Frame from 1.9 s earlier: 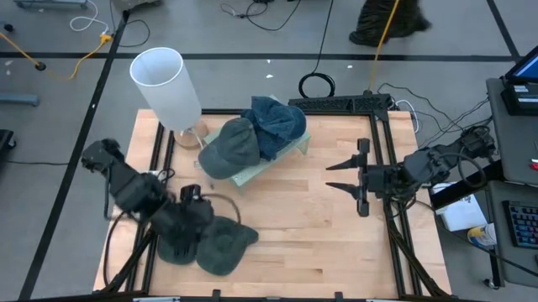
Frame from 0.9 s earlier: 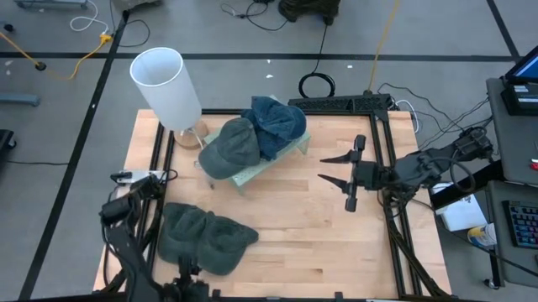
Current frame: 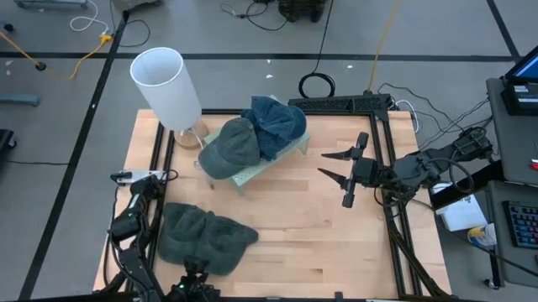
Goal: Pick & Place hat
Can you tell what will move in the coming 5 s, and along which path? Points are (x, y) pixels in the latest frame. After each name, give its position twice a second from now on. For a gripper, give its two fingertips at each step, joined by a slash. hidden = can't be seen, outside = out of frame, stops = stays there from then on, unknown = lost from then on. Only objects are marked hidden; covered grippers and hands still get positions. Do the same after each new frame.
dark green baseball cap: (225, 245) (231, 240) (233, 237) (235, 234) (237, 232) (245, 238) (249, 207) (249, 181) (254, 174) (257, 177) (272, 179)
robot's left gripper: (206, 258)/(205, 270) (205, 257)/(204, 268) (211, 248)/(210, 257) (216, 236)/(215, 246) (219, 238)/(219, 239) (226, 238)/(226, 238) (225, 206)/(225, 207) (221, 176)/(221, 176) (232, 169)/(232, 169) (234, 172)/(234, 172) (237, 176)/(237, 181)
robot's right gripper: (318, 169)/(321, 157) (318, 169)/(321, 157) (318, 169)/(320, 157) (318, 169)/(320, 157) (318, 169)/(321, 157) (318, 167)/(320, 157) (314, 180)/(314, 180) (308, 161)/(311, 164) (283, 168)/(285, 173) (290, 172)/(290, 174) (296, 165)/(296, 166)

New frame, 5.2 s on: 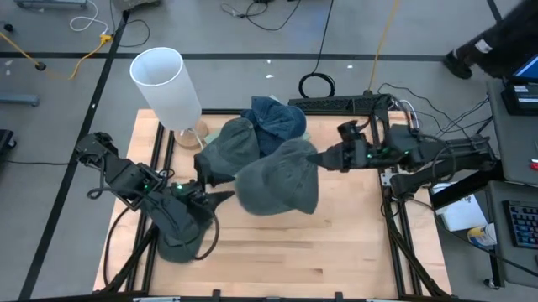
dark green baseball cap: (279, 180) (320, 147) (298, 136) (271, 129) (240, 132) (232, 134) (233, 133) (227, 138) (227, 137) (247, 128) (235, 138)
dark green baseball cap: (230, 148) (230, 148) (230, 148) (230, 148) (230, 149) (229, 150) (226, 154) (215, 167) (211, 171) stops
robot's left gripper: (237, 178)/(236, 191) (230, 188)/(231, 210) (225, 186)/(226, 205) (222, 186)/(223, 204) (220, 188)/(220, 207) (221, 187)/(221, 206) (222, 183)/(223, 202) stops
robot's right gripper: (306, 158)/(306, 158) (323, 132)/(323, 131) (295, 119)/(295, 118) (266, 113)/(266, 112) (234, 120)/(234, 119) (226, 128)/(226, 127) (226, 130)/(226, 130) (229, 123)/(229, 122) (232, 121)/(232, 120) (239, 113)/(239, 112) (236, 124)/(236, 123)

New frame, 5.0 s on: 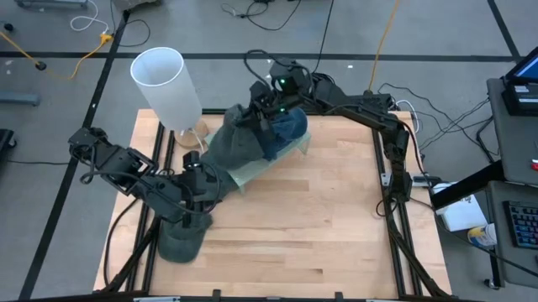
robot's left gripper: (222, 182)/(223, 200) (223, 181)/(224, 199) (223, 181)/(224, 199) (223, 183)/(223, 202) (223, 185)/(222, 204) (223, 186)/(222, 204) (204, 184)/(210, 198) (191, 188)/(200, 199) (191, 179)/(201, 188) (193, 174)/(200, 185) (200, 167)/(205, 179)
robot's right gripper: (236, 124)/(236, 123) (245, 129)/(245, 128) (247, 128)/(247, 124) (252, 130)/(252, 127) (259, 118)/(259, 103) (253, 128)/(253, 112) (256, 150)/(257, 133) (259, 172)/(258, 154) (260, 176)/(260, 158) (260, 180)/(259, 162) (260, 182)/(259, 164)

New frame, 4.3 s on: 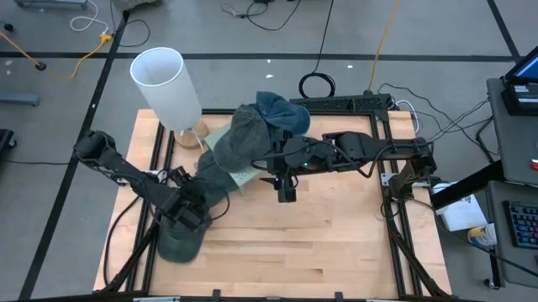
dark green baseball cap: (210, 180) (211, 180) (212, 181) (213, 183) (214, 185) (214, 185) (211, 184) (212, 187) (216, 180) (227, 145) (240, 130)
robot's left gripper: (194, 177)/(201, 188) (197, 169)/(204, 180) (206, 171)/(210, 183) (216, 177)/(217, 186) (219, 188)/(219, 193) (219, 184)/(221, 197) (217, 190)/(218, 192) (215, 195)/(215, 195) (214, 197)/(214, 197) (222, 154)/(222, 154) (240, 130)/(240, 130)
robot's right gripper: (261, 179)/(260, 161) (260, 182)/(259, 164) (260, 182)/(259, 164) (259, 188)/(256, 170) (261, 190)/(259, 172) (263, 191)/(260, 172) (263, 190)/(259, 172) (263, 190)/(259, 172) (264, 184)/(261, 165) (288, 173)/(288, 154) (318, 155)/(318, 136)

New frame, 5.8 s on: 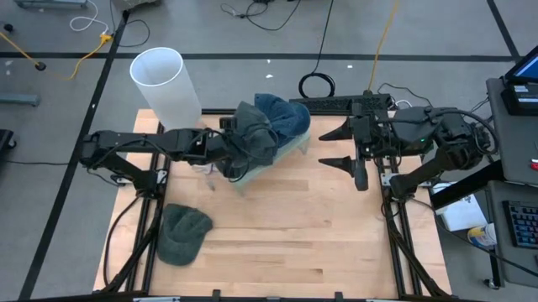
robot's left gripper: (247, 143)/(247, 145) (246, 130)/(248, 140) (235, 133)/(241, 149) (222, 177)/(226, 187) (190, 217)/(189, 225) (183, 226)/(181, 235) (177, 233)/(174, 242) (177, 228)/(175, 243) (178, 226)/(176, 242) (177, 230)/(175, 239) (175, 229)/(175, 229)
robot's right gripper: (318, 160)/(319, 140) (318, 160)/(319, 140) (318, 160)/(319, 140) (316, 162)/(316, 142) (301, 172)/(302, 153) (300, 171)/(301, 152) (298, 170)/(299, 150) (298, 170)/(299, 151) (295, 177)/(296, 158) (294, 182)/(294, 163) (293, 182)/(293, 163)

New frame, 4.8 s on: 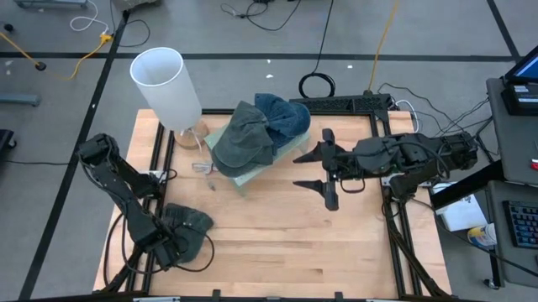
dark green baseball cap: (182, 232) (187, 216) (196, 207) (215, 185) (230, 146) (238, 126) (243, 132) stops
robot's left gripper: (177, 235)/(177, 236) (175, 217)/(175, 218) (182, 217)/(182, 218) (202, 193)/(202, 193) (215, 154)/(215, 154) (222, 130)/(222, 130) (233, 138)/(233, 138) (237, 140)/(237, 140) (240, 139)/(240, 140) (242, 132)/(237, 143) (245, 124)/(240, 141)
robot's right gripper: (293, 182)/(293, 163) (296, 179)/(296, 160) (304, 172)/(304, 151) (315, 165)/(314, 144) (328, 158)/(327, 136) (337, 153)/(336, 130) (338, 157)/(337, 134) stops

